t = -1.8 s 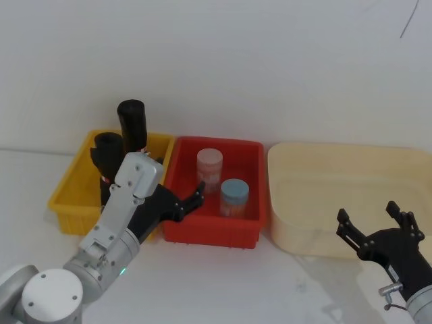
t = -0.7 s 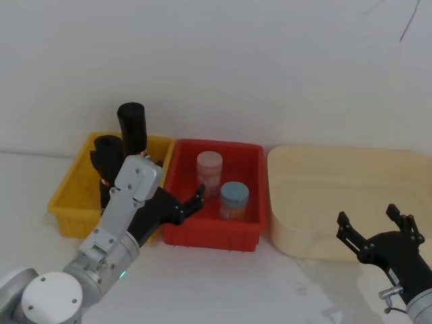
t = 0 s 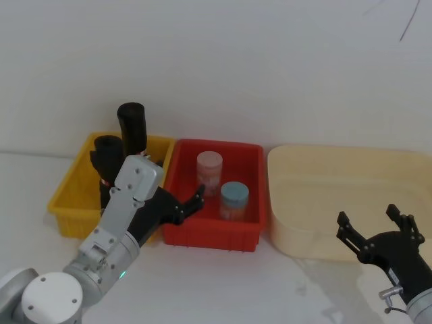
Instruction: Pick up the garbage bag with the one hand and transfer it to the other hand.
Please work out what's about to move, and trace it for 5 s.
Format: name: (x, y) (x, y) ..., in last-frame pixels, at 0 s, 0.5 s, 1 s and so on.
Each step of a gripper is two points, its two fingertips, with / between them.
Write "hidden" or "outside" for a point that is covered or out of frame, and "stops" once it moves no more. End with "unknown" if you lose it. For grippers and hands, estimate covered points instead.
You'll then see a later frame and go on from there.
left gripper: (161, 161)/(203, 186) (161, 161)/(203, 186) (161, 161)/(203, 186) (151, 150)/(195, 178) (140, 139)/(188, 169) (130, 128)/(181, 160) (130, 125)/(180, 156) (129, 122)/(180, 152) (128, 118)/(180, 148) (123, 114)/(175, 139) (117, 112)/(170, 137)
right gripper: (342, 213)/(391, 206) (342, 213)/(391, 206) (342, 213)/(391, 206) (321, 198)/(369, 189) (300, 182)/(347, 173) (279, 166)/(325, 157) (262, 166)/(307, 154) (245, 166)/(289, 152) (228, 166)/(271, 150) (235, 165)/(277, 150) (229, 174)/(271, 159)

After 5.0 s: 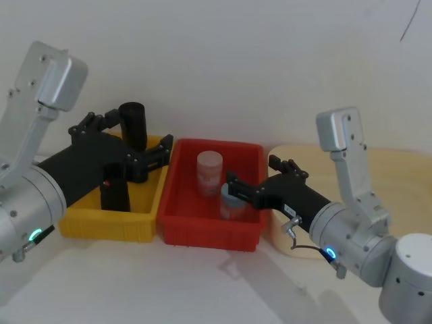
left gripper: (117, 112)/(170, 137) (116, 122)/(168, 147) (112, 134)/(164, 159) (96, 152)/(148, 175) (80, 169)/(132, 192) stops
right gripper: (229, 174)/(271, 159) (230, 180)/(272, 165) (227, 185)/(269, 170) (210, 187)/(251, 171) (194, 188)/(234, 171) (199, 187)/(239, 170) (205, 185)/(243, 169) (209, 193)/(246, 176) (210, 200)/(244, 183) (210, 201)/(237, 187) (214, 193)/(237, 182)

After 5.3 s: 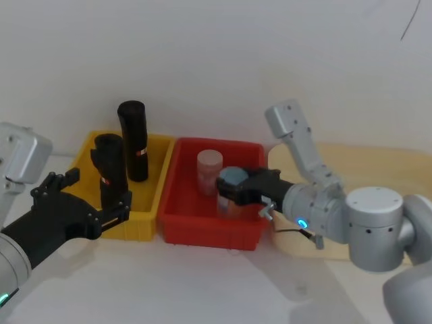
toothpick jar with blue lid: (232, 192) (286, 150) (304, 150) (299, 177) (296, 199) stops
left gripper: (77, 171)/(129, 193) (77, 170)/(129, 191) (77, 170)/(129, 191) (77, 171)/(129, 193) (77, 171)/(129, 193) (78, 165)/(130, 188) (80, 161)/(132, 184) (80, 159)/(132, 183) (58, 159)/(113, 182) (13, 184)/(71, 199) (26, 190)/(80, 205)
right gripper: (218, 182)/(242, 171) (274, 138)/(303, 129) (300, 130)/(334, 120) (307, 145)/(346, 135) (312, 157)/(354, 147) (309, 161)/(352, 149) stops

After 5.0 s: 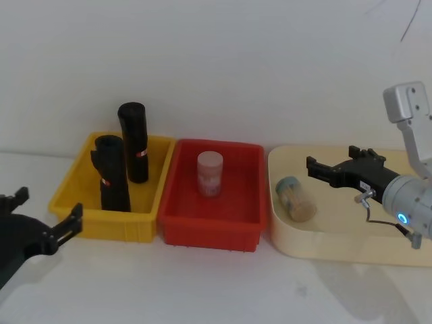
left gripper: (26, 190)/(80, 205) (56, 181)/(106, 197) (86, 171)/(131, 189) (72, 166)/(118, 183) (66, 166)/(112, 181) (72, 164)/(116, 178) (73, 159)/(116, 171) (76, 155)/(117, 167) (80, 153)/(120, 166) (83, 152)/(123, 165) (89, 152)/(125, 166)

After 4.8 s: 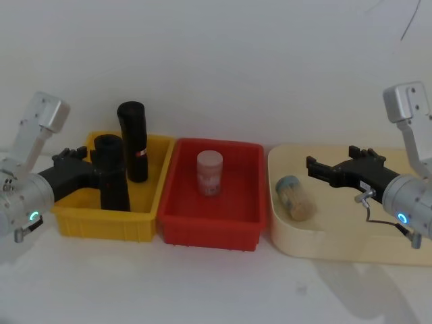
black garbage bag roll: (112, 176) (112, 176) (111, 175) (108, 175) (109, 172) (118, 158) (126, 144) (141, 130) (178, 116) (218, 107) (250, 107)
left gripper: (86, 151)/(124, 164) (93, 153)/(127, 169) (96, 155)/(127, 169) (101, 157)/(122, 166) (104, 154)/(122, 162) (112, 139)/(130, 147) (120, 125)/(138, 132) (134, 110)/(152, 117) (171, 94)/(189, 103) (211, 84)/(228, 94) (242, 83)/(258, 93)

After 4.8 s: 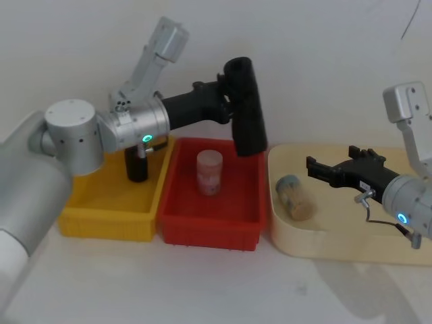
black garbage bag roll: (244, 107) (258, 107) (273, 108) (276, 108) (277, 108) (277, 108) (277, 108) (275, 108) (274, 108) (274, 106) (292, 98)
left gripper: (236, 83)/(253, 93) (250, 83)/(266, 93) (263, 82)/(279, 93) (267, 82)/(283, 93) (268, 82)/(284, 93) (268, 82)/(284, 93) (268, 82)/(284, 93) (268, 82)/(284, 93) (268, 81)/(285, 93) (267, 79)/(289, 96) (268, 78)/(289, 101)
right gripper: (308, 161)/(350, 151) (301, 160)/(340, 142) (293, 159)/(330, 134) (284, 155)/(322, 127) (274, 146)/(313, 122) (262, 141)/(301, 119) (255, 136)/(291, 119) (255, 133)/(285, 120) (257, 130)/(280, 122) (257, 128)/(280, 120) (274, 120)/(299, 112)

